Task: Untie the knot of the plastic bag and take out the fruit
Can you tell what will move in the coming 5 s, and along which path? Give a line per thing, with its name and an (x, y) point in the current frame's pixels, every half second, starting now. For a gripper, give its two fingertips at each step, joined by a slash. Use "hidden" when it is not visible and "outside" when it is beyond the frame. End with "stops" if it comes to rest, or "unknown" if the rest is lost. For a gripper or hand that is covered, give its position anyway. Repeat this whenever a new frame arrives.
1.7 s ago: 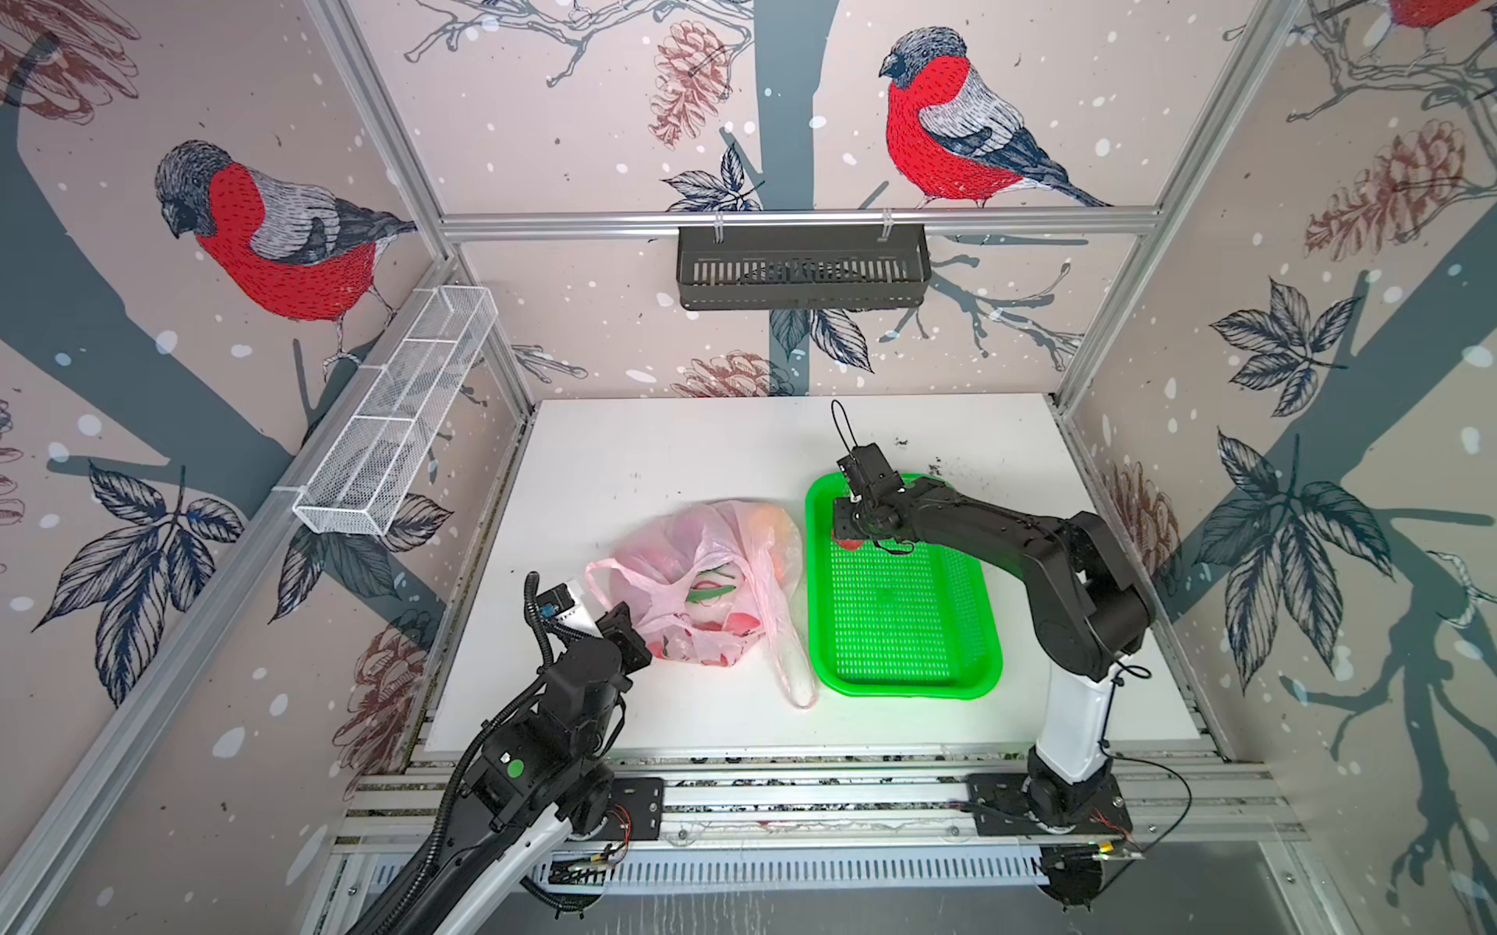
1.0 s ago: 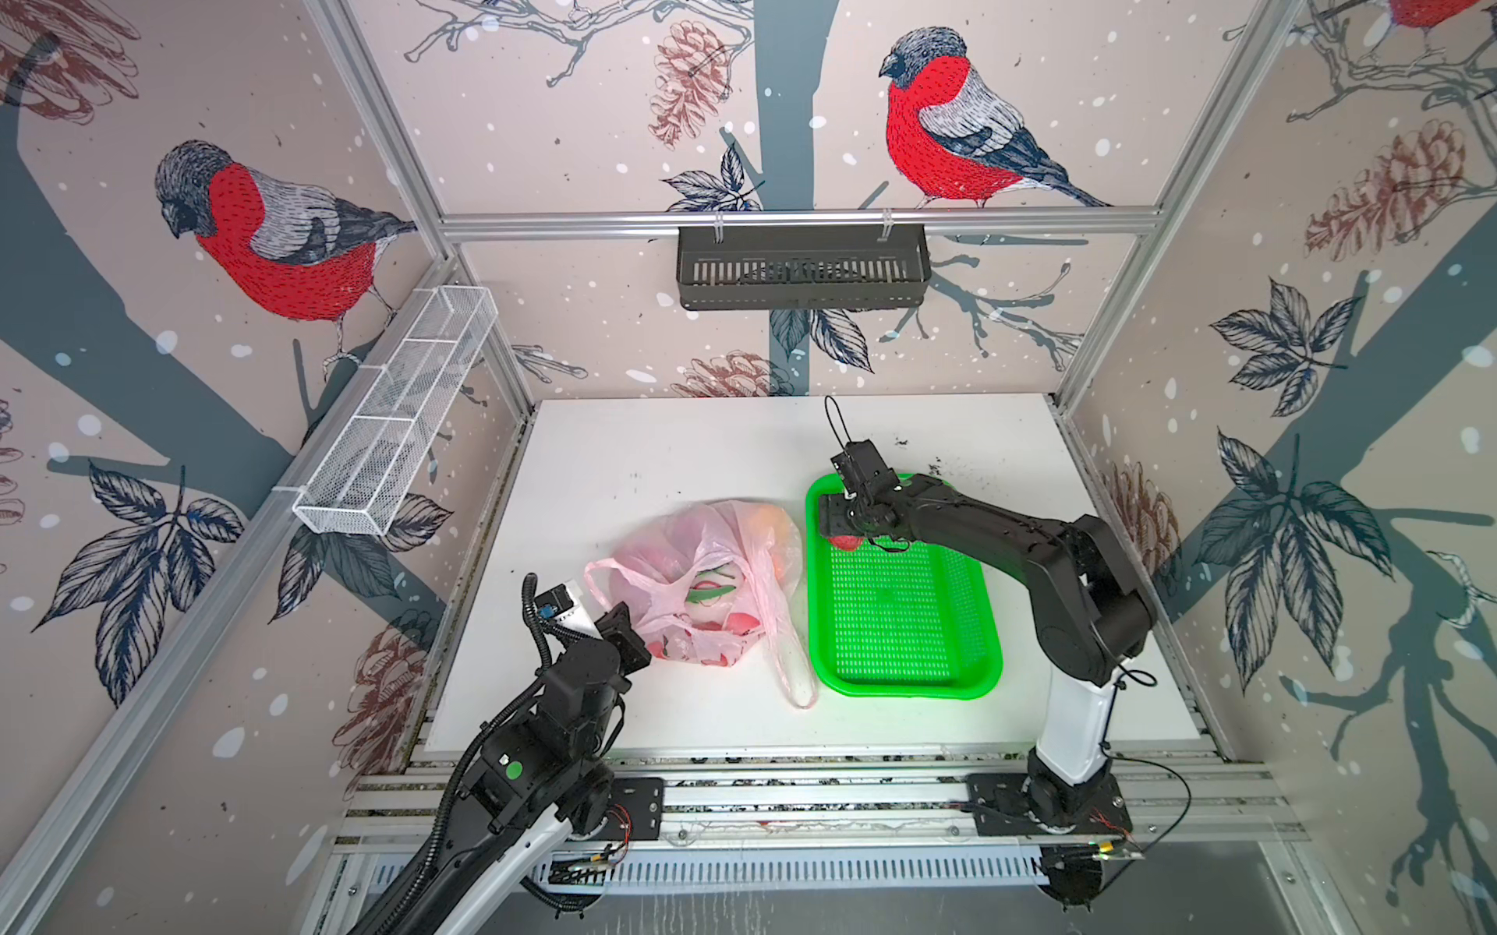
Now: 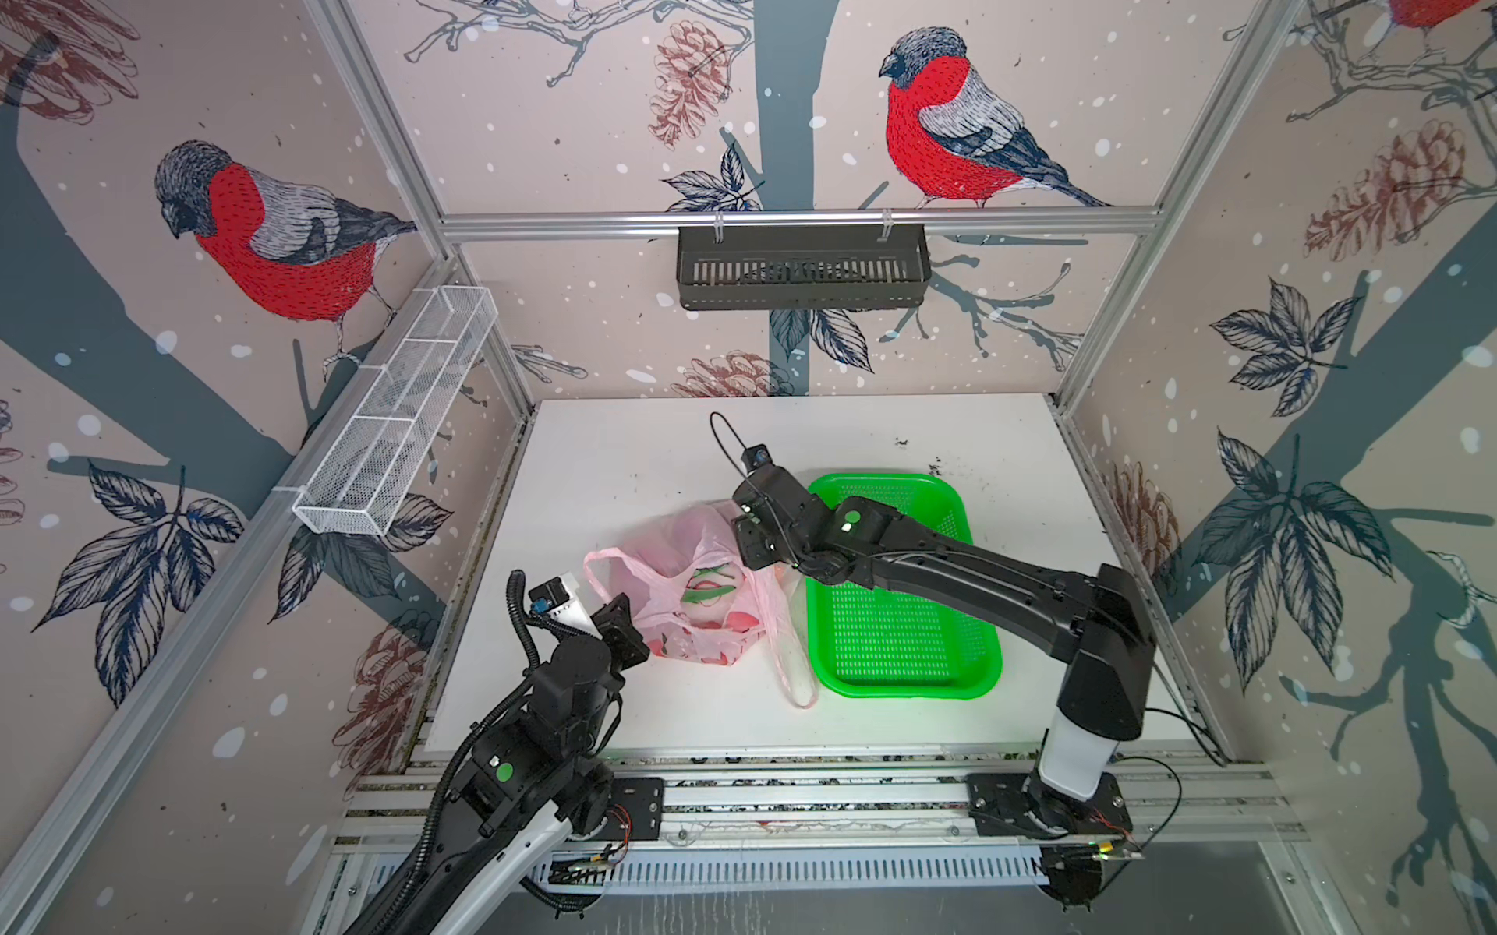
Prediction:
robot's right gripper: (737, 531)/(772, 518) (684, 601)/(705, 588) (686, 582)/(706, 573) (720, 551)/(742, 543) (751, 561)/(773, 552) (722, 559)/(744, 549) (728, 557)/(748, 548) (753, 564)/(772, 555) (732, 560)/(754, 550) (735, 557)/(760, 546) (745, 558)/(773, 547)

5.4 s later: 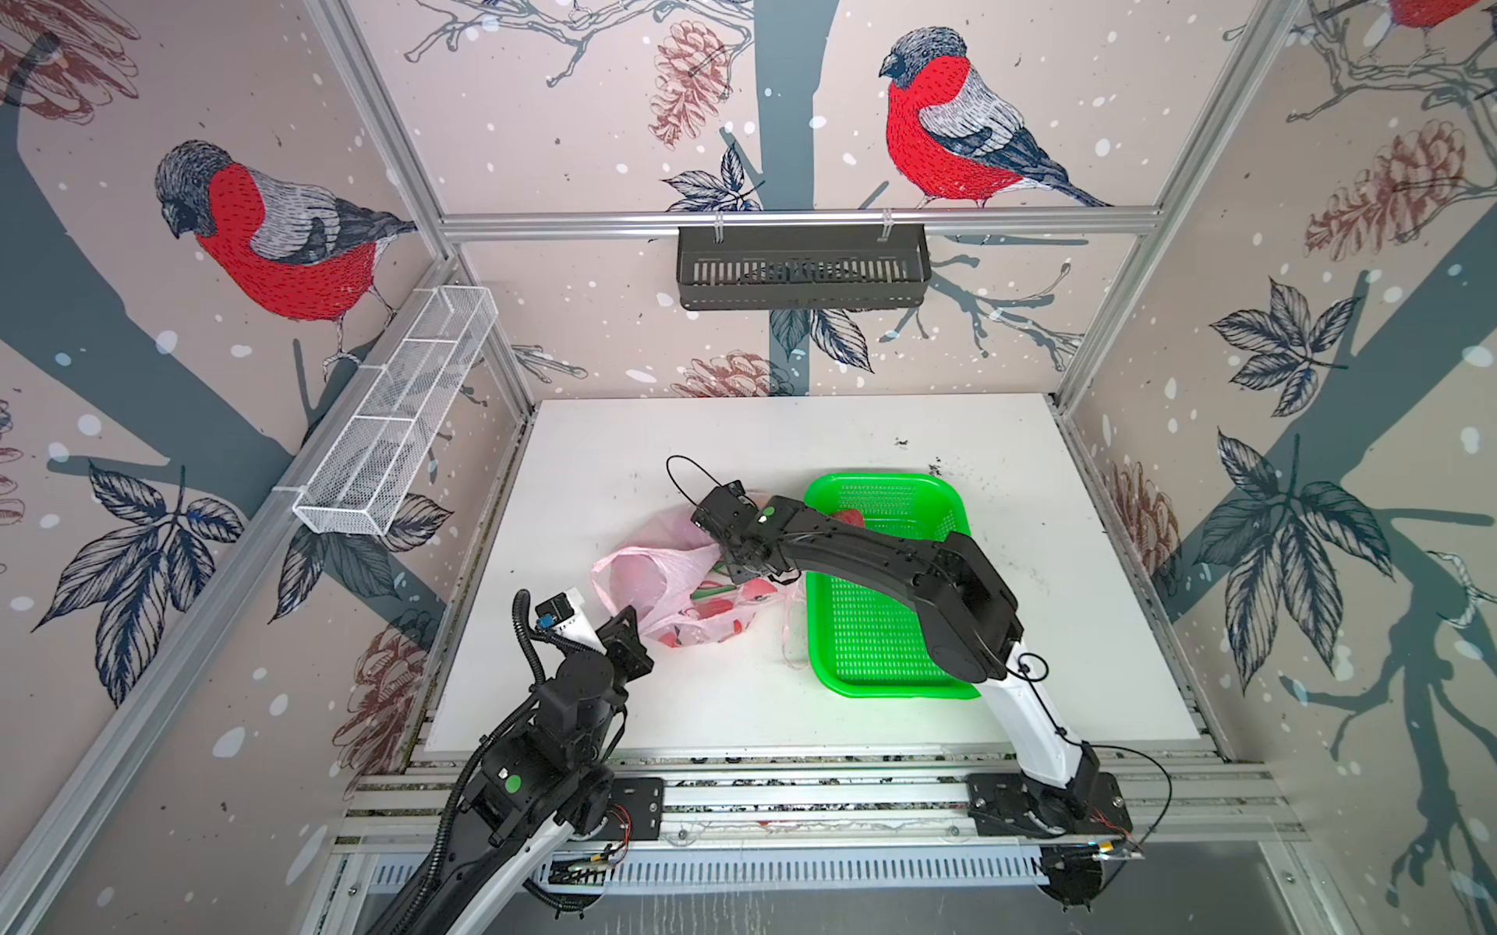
robot's right gripper: (741, 565)/(773, 553) (734, 576)/(770, 561) (738, 580)/(764, 570) (724, 569)/(750, 559) (708, 574)/(737, 563) (696, 574)/(740, 556) (681, 579)/(725, 558) (697, 588)/(741, 571) (711, 592)/(755, 577) (708, 582)/(751, 569) (713, 568)/(740, 560)

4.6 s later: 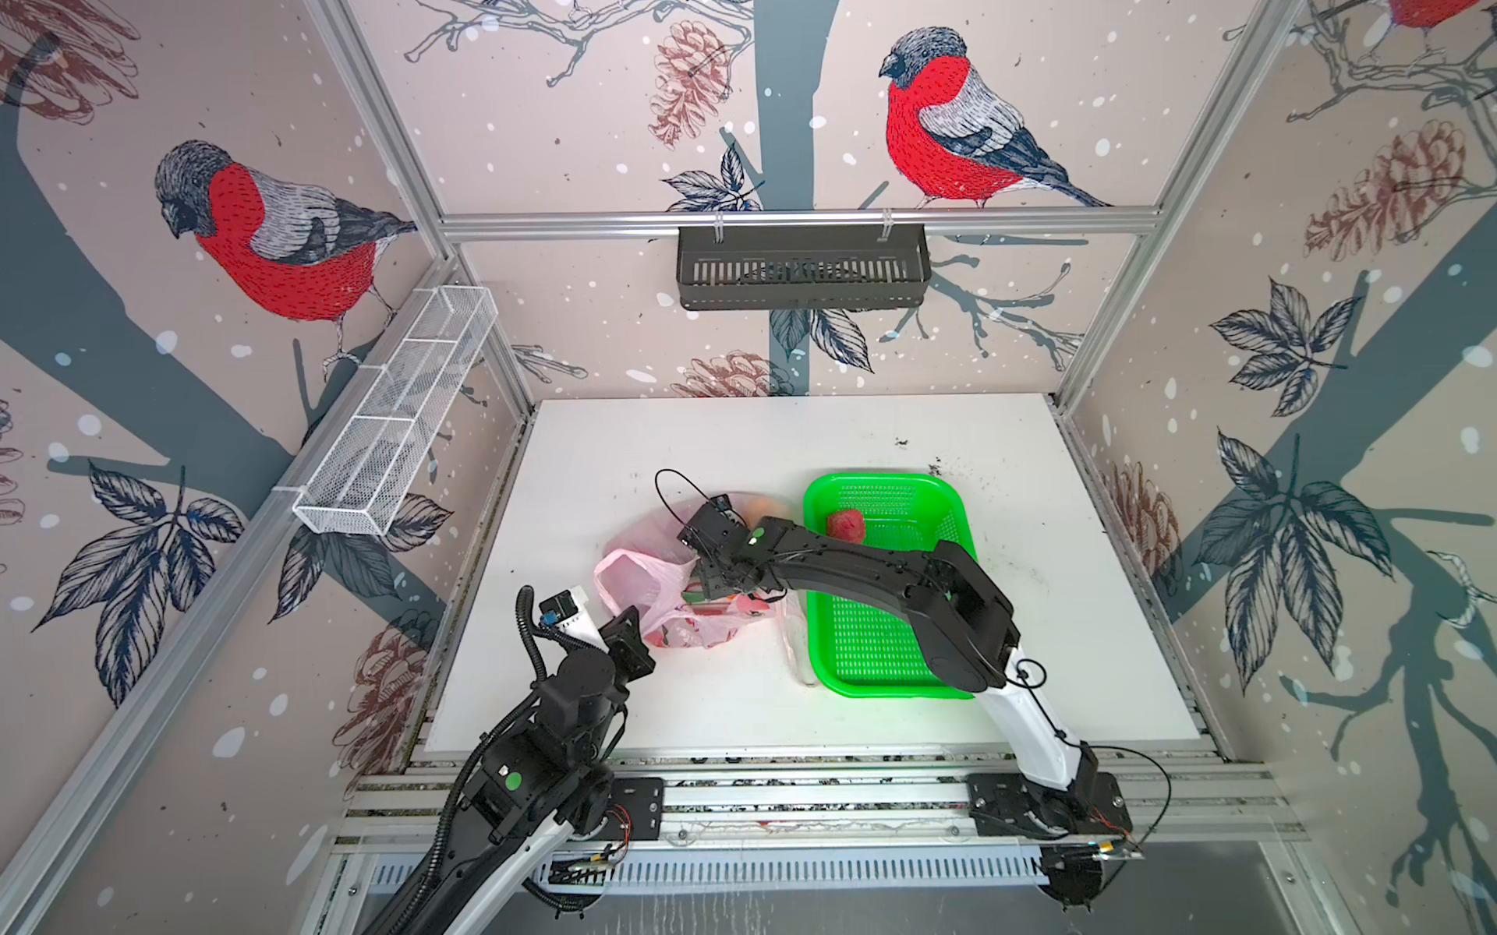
robot's right gripper: (711, 578)/(749, 567) (704, 568)/(733, 558) (716, 559)/(748, 548) (818, 507)/(851, 506) (879, 501)/(911, 505) (884, 510)/(914, 515) (876, 514)/(905, 519) (866, 519)/(903, 525) (860, 512)/(909, 520) (830, 499)/(874, 499) (718, 560)/(747, 551)

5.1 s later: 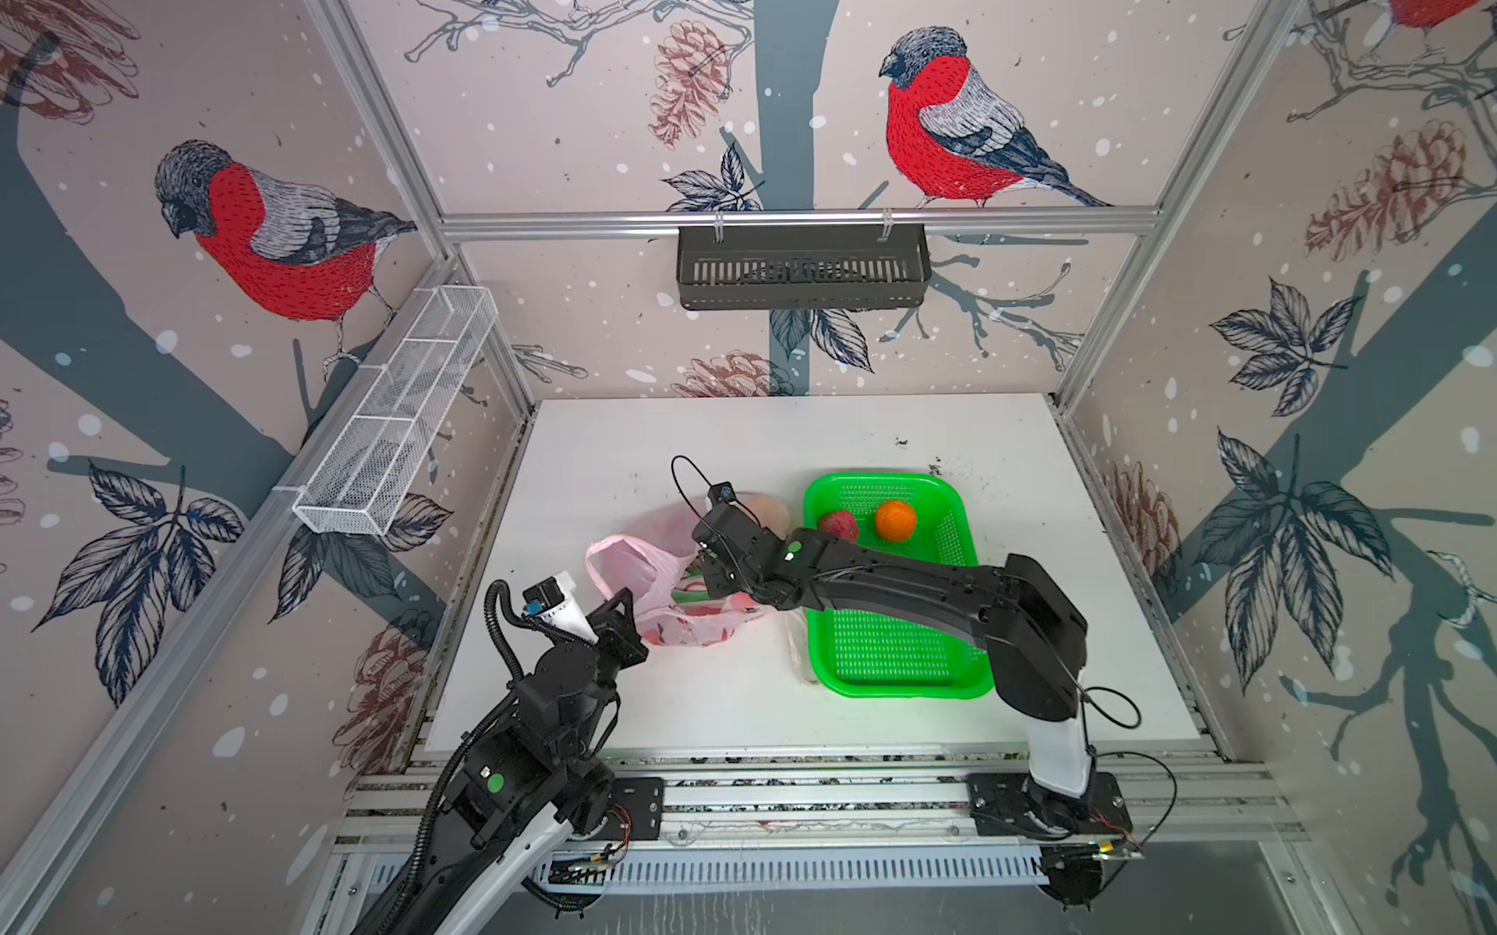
red and green dragon fruit: (688, 591) (688, 597) (688, 603) (688, 601) hidden hidden hidden (697, 596) (701, 600) (709, 605) (718, 605)
robot's left gripper: (626, 591)/(628, 591) (627, 601)/(628, 600) (607, 600)/(609, 599) stops
robot's right gripper: (704, 563)/(732, 554) (680, 624)/(706, 607) (697, 629)/(720, 612) (677, 607)/(700, 587) (675, 604)/(695, 582) (682, 602)/(690, 592) (687, 600)/(689, 598) (696, 599)/(698, 597) (734, 627)/(735, 625) (720, 635)/(738, 611) (700, 596)/(733, 564)

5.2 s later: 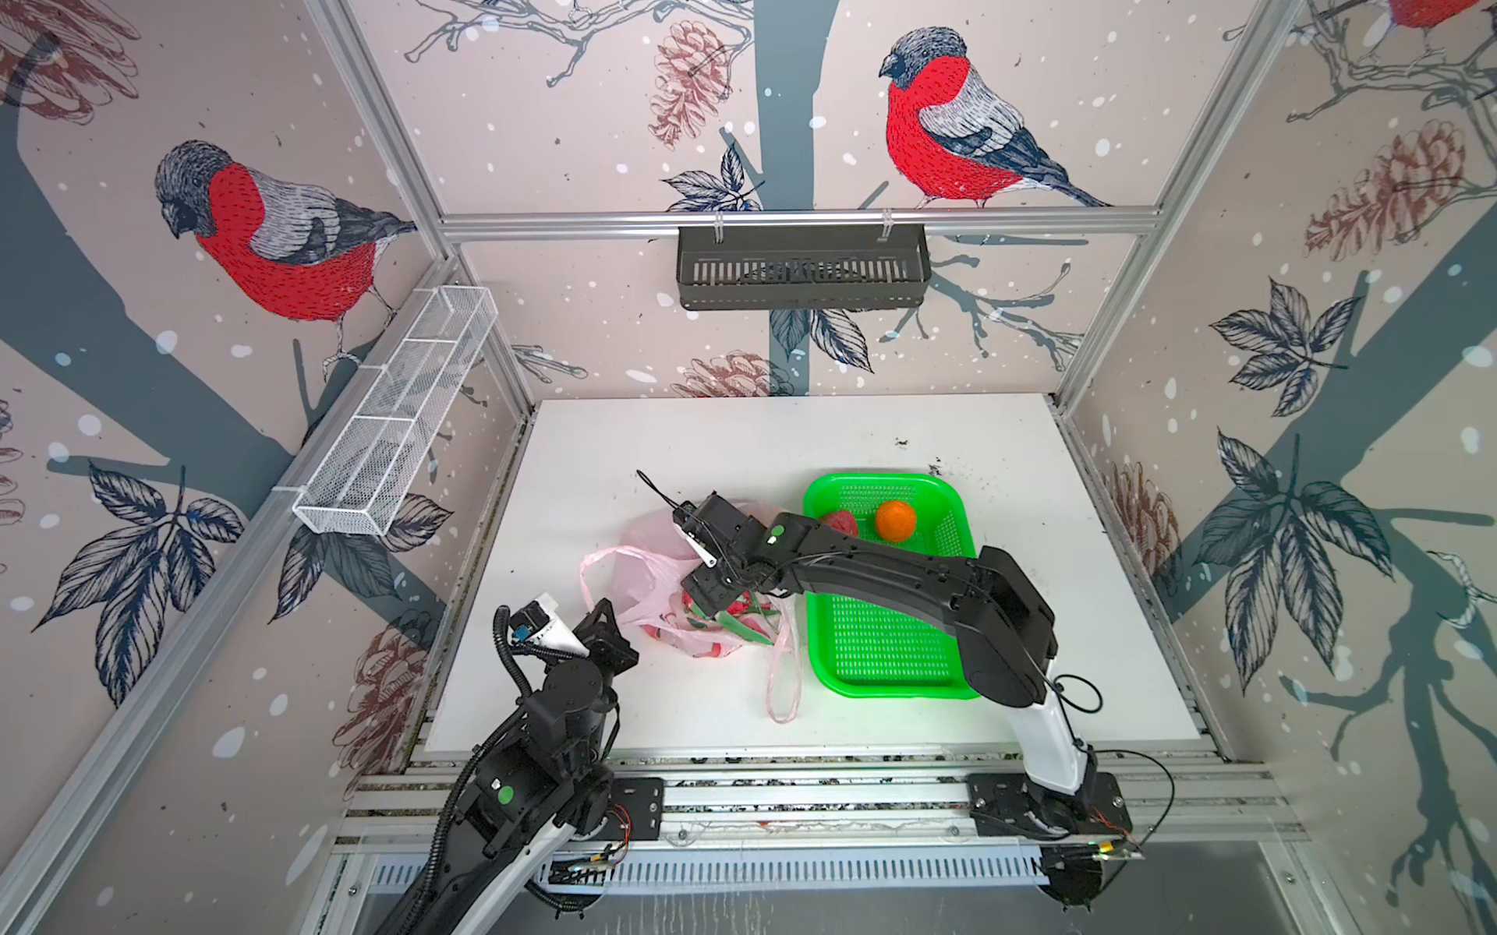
red and green dragon fruit: (718, 605) (718, 603) (718, 599) (720, 598) (717, 589) (740, 581) (805, 559) (863, 594) (856, 598) stops
robot's right gripper: (694, 593)/(730, 559) (688, 595)/(728, 562) (681, 605)/(725, 573) (685, 595)/(720, 571) (681, 585)/(718, 557) (704, 581)/(743, 553) (777, 554)/(819, 536) (833, 571)/(876, 564) (827, 579)/(869, 575) (811, 564)/(865, 559) (765, 541)/(814, 524)

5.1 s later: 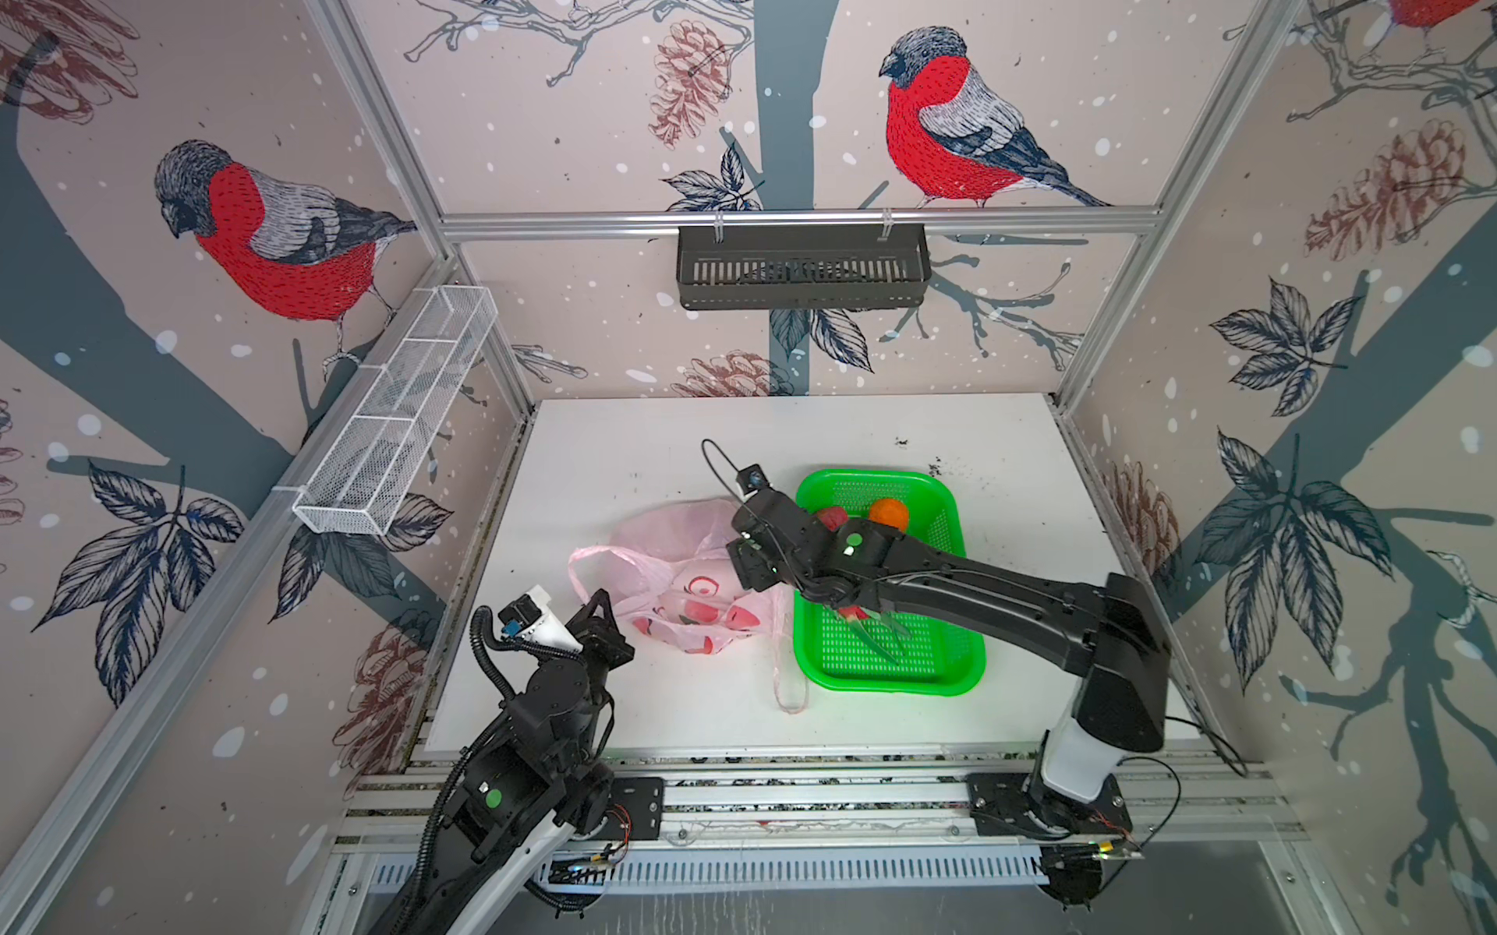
pale yellow fruit: hidden (772, 526) (772, 528) (772, 531) (772, 531) (771, 530) (765, 517) (758, 508) (746, 497) (740, 499) (727, 510)
robot's right gripper: (736, 550)/(780, 528) (684, 578)/(718, 552) (672, 599)/(703, 576) (668, 598)/(697, 579) (667, 618)/(693, 601) (688, 569)/(718, 557) (686, 550)/(730, 528) (678, 547)/(723, 513) (672, 549)/(713, 513) (670, 549)/(695, 525) (664, 581)/(678, 570)

